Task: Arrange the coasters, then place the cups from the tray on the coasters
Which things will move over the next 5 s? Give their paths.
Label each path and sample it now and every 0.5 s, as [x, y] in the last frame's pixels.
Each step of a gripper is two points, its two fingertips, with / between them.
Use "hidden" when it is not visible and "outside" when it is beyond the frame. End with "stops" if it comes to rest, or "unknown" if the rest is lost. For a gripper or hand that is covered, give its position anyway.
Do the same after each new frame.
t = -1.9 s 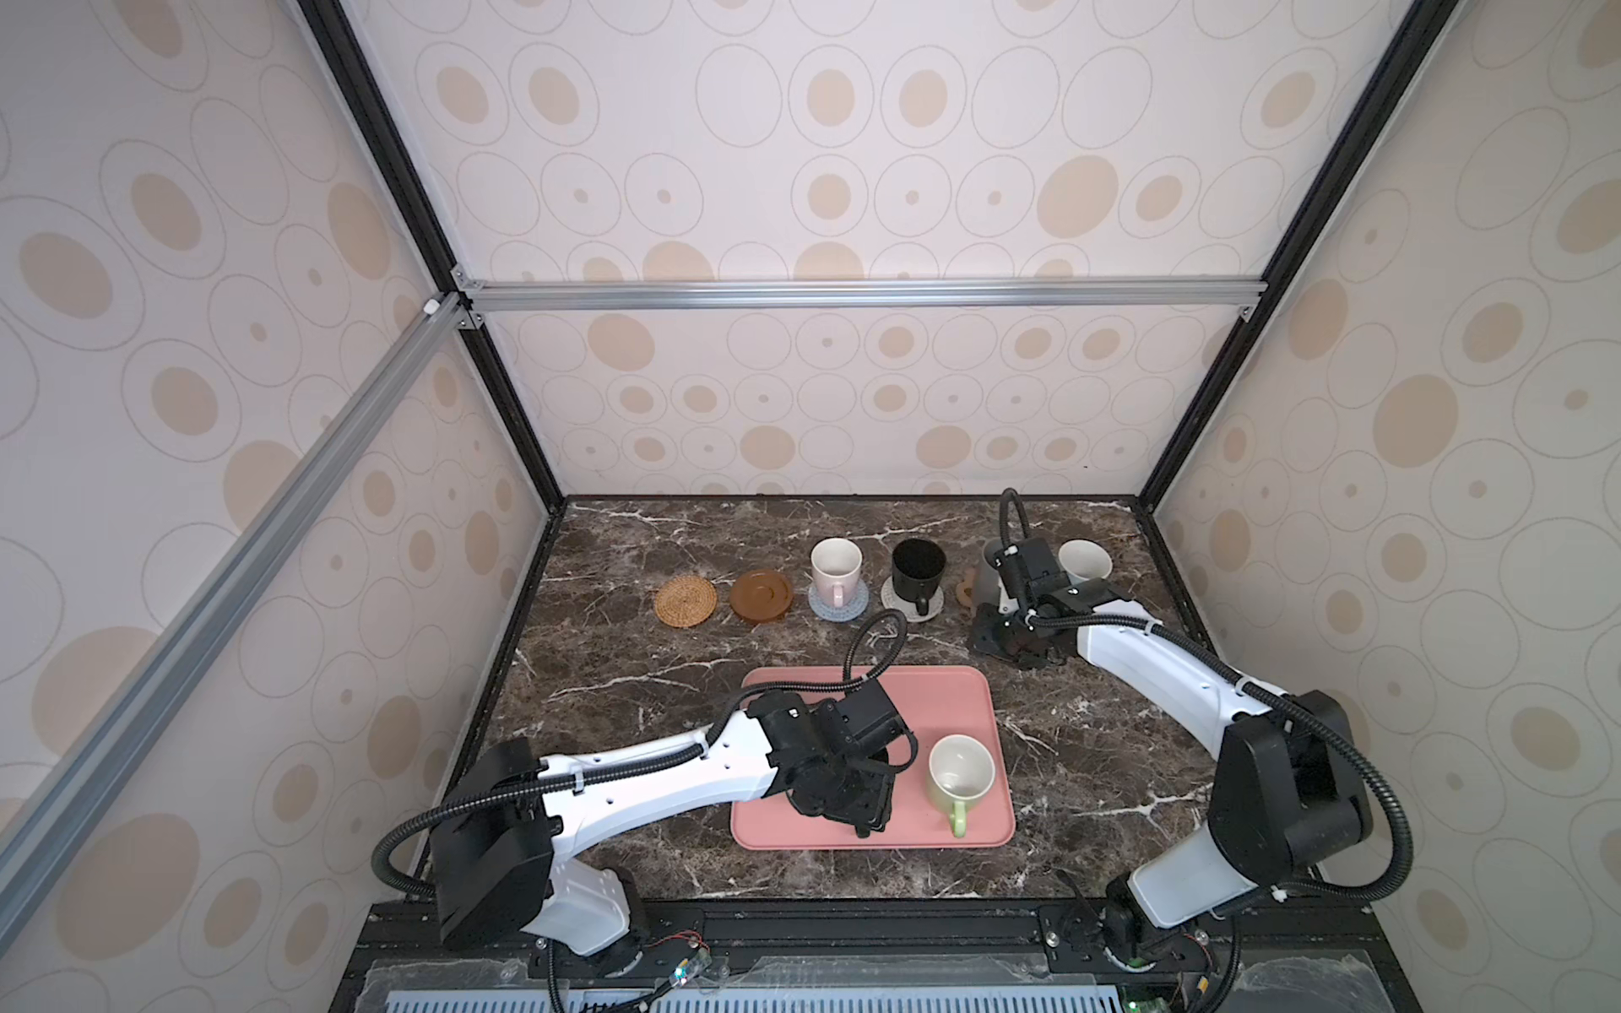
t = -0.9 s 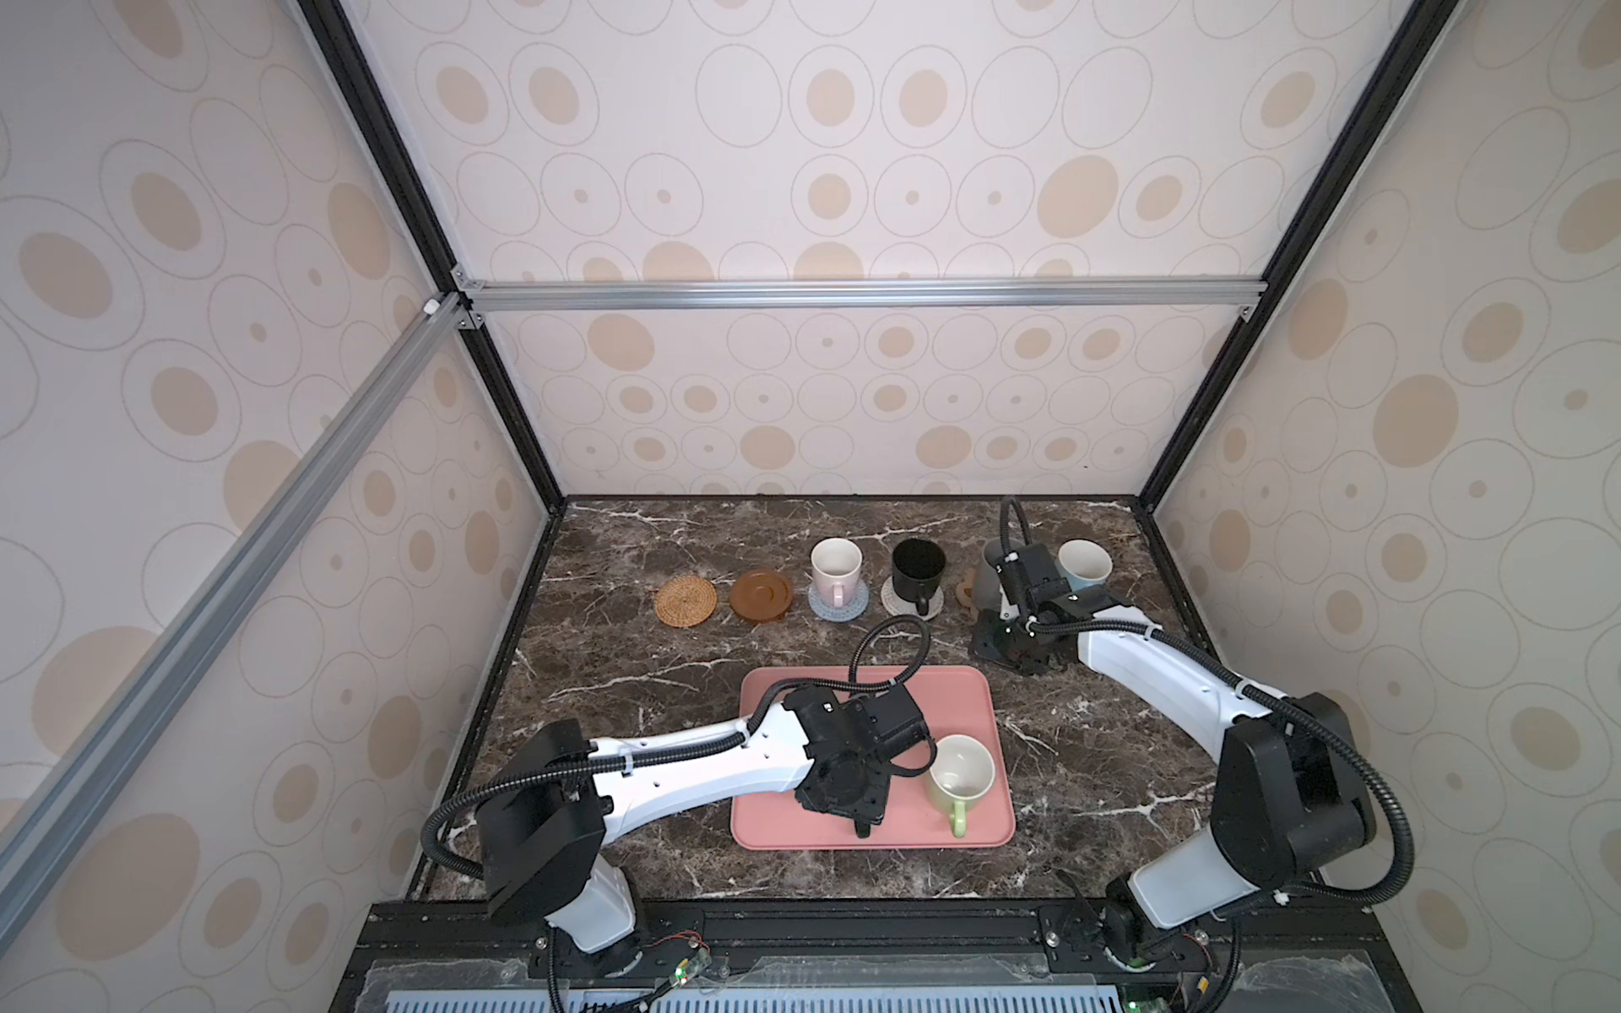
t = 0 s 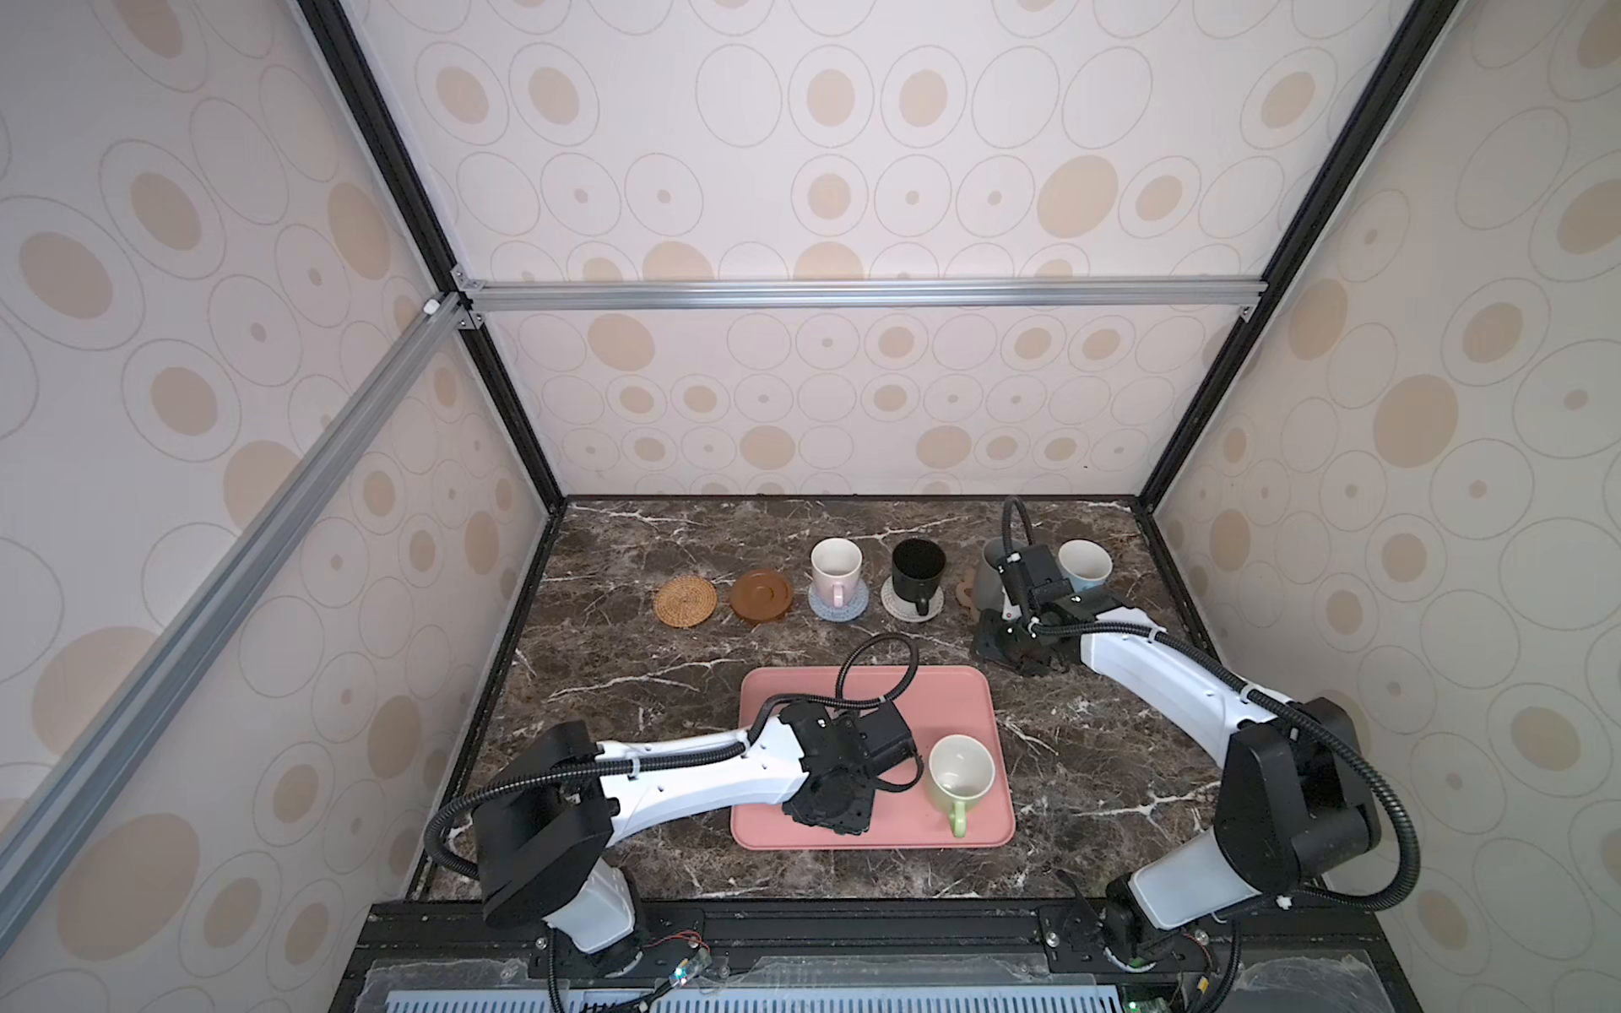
left gripper: [848, 800]/[864, 810] [848, 800]/[861, 810] [848, 800]/[861, 808] [848, 798]/[861, 808] [845, 794]/[858, 805] [836, 783]/[848, 794] [815, 760]/[828, 770] [789, 730]/[801, 738] [776, 709]/[788, 716] [768, 669]/[781, 674] [761, 639]/[774, 644]

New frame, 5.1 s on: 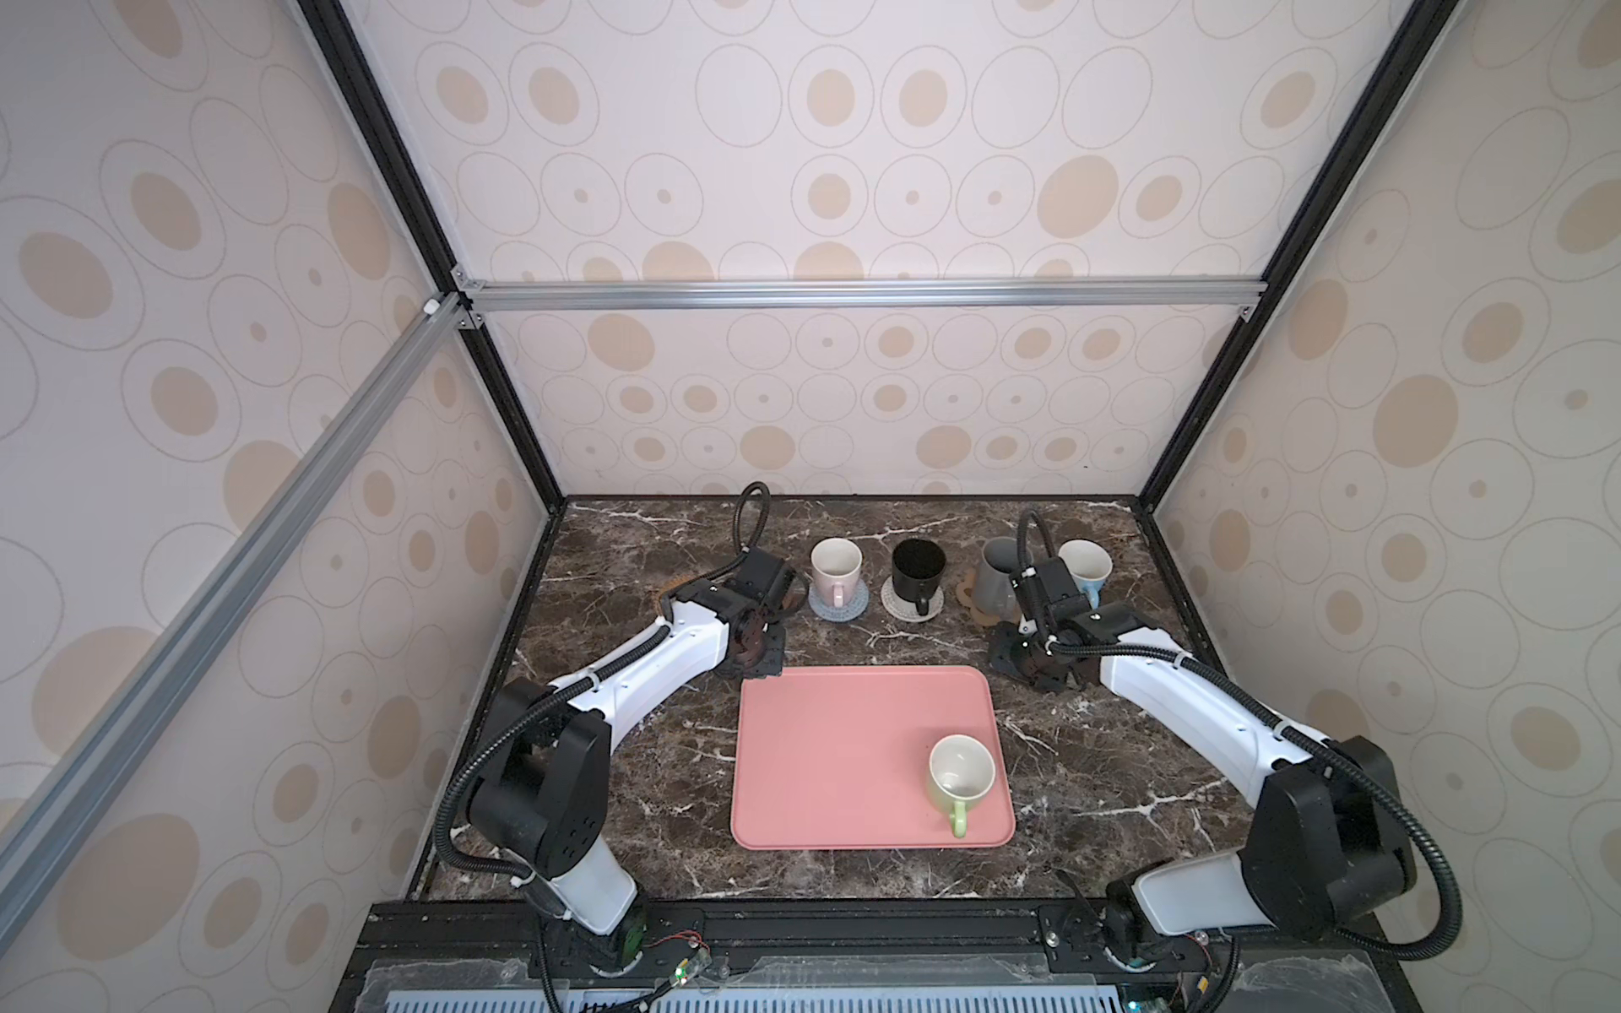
small black mug: [773, 603] [764, 585] stops
left gripper: [760, 636]/[773, 641] [752, 617]/[765, 622] [750, 597]/[762, 602] [750, 592]/[763, 597] [752, 590]/[765, 596] [752, 591]/[765, 596] [752, 592]/[765, 597] [748, 592]/[769, 600] [744, 591]/[773, 601] [742, 595]/[773, 605] [781, 623]/[811, 638]

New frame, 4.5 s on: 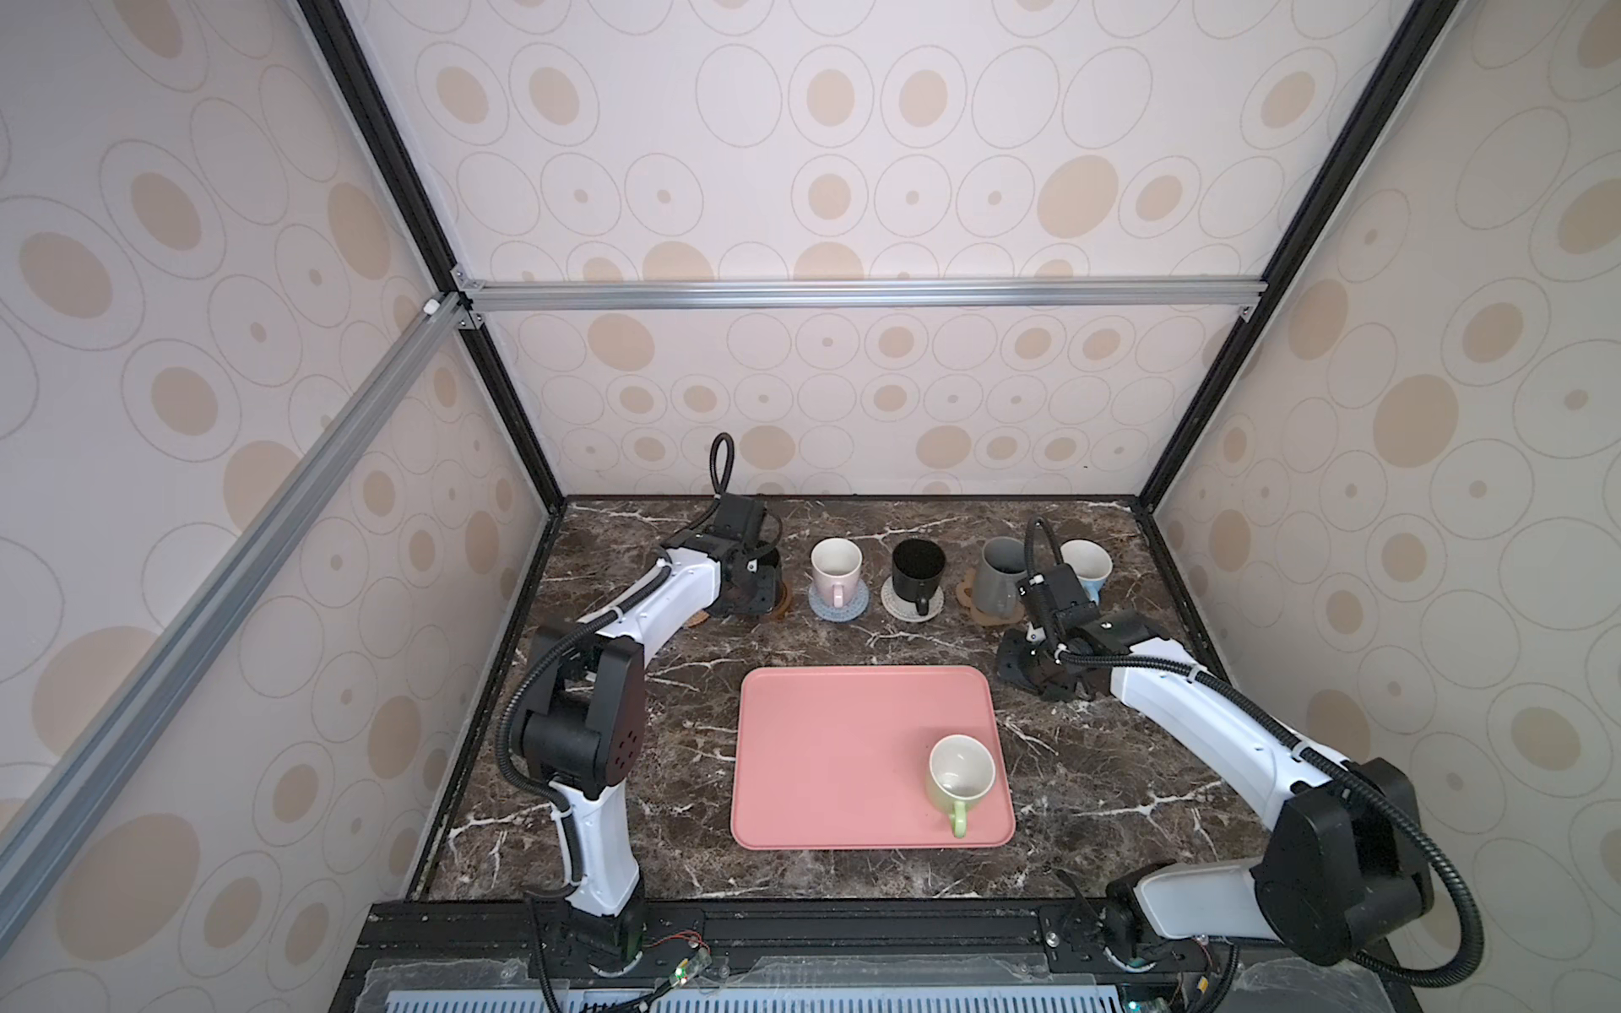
left gripper: [742, 595]/[773, 605] [781, 623]/[811, 638] [820, 652]/[849, 671] [861, 688]/[887, 713] [905, 739]/[929, 768] [939, 781]/[963, 810] [950, 794]/[974, 820] [950, 797]/[969, 818] [950, 801]/[965, 816] stops

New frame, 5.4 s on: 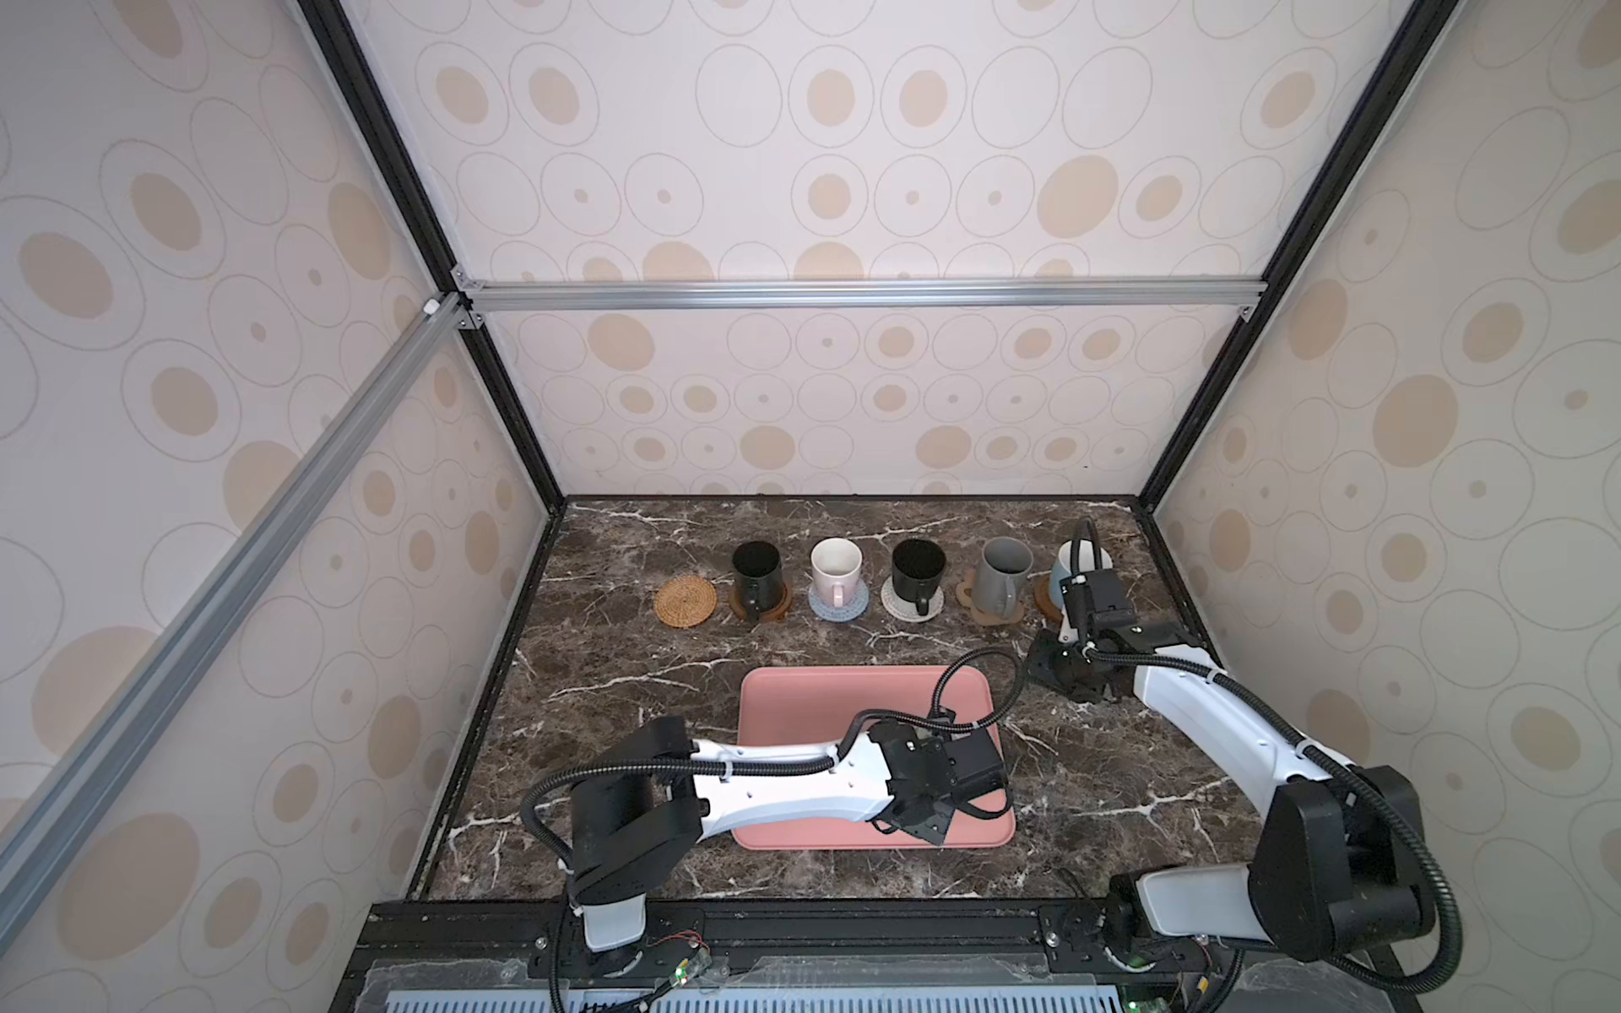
light green mug: hidden hidden hidden [732, 636] [703, 615] [684, 593] [675, 577] stops
left gripper: [929, 798]/[942, 810] [876, 765]/[889, 775] [813, 727]/[826, 734] [755, 687]/[768, 693] [703, 650]/[716, 655] [683, 624]/[695, 628] [673, 601]/[685, 603] stops

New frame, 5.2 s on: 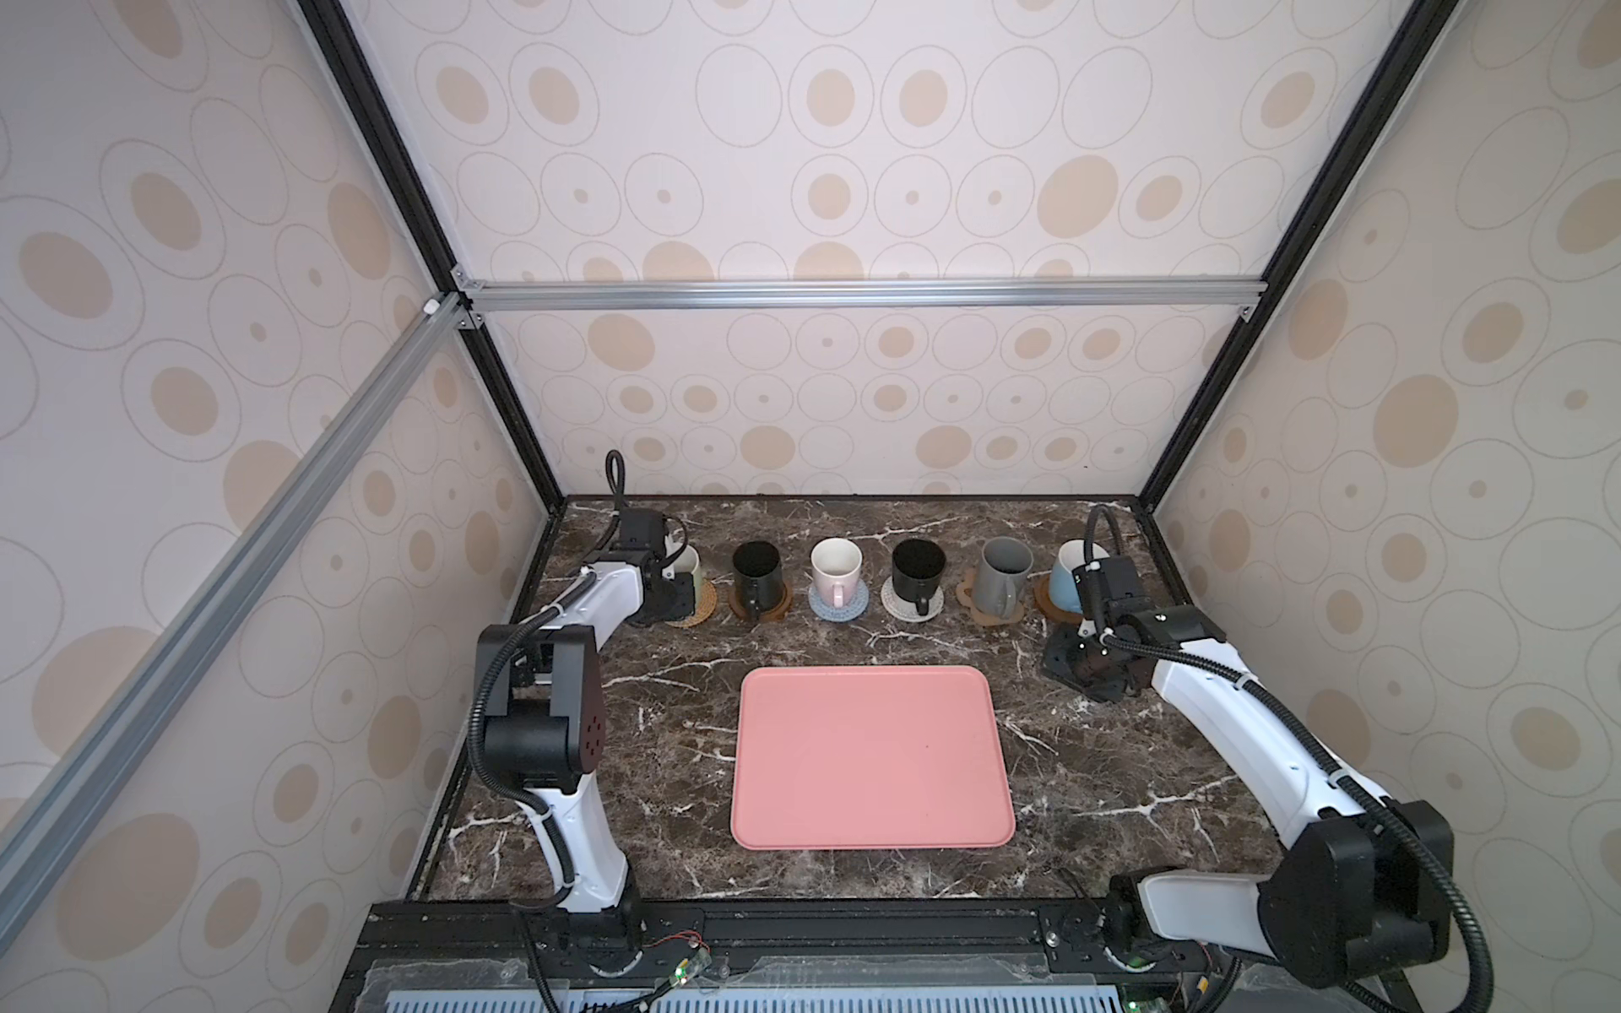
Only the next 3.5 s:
left gripper: [658, 598]/[689, 600] [658, 609]/[693, 611] [650, 644]/[686, 643] stops

